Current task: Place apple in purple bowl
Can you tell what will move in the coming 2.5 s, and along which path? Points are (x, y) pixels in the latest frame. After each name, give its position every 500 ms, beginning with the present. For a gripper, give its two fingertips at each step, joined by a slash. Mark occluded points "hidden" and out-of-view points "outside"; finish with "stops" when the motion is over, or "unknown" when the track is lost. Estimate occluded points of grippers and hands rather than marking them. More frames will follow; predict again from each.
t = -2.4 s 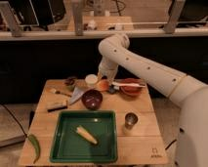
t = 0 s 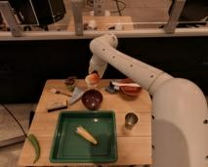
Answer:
red-orange apple: (94, 78) (93, 82) (93, 85) (93, 88) (93, 89) (92, 97)
robot's right gripper: (96, 77)/(94, 77) (95, 81)/(94, 80) (95, 84)/(94, 83) (97, 88)/(91, 86) (103, 91)/(85, 85) (104, 91)/(85, 85)

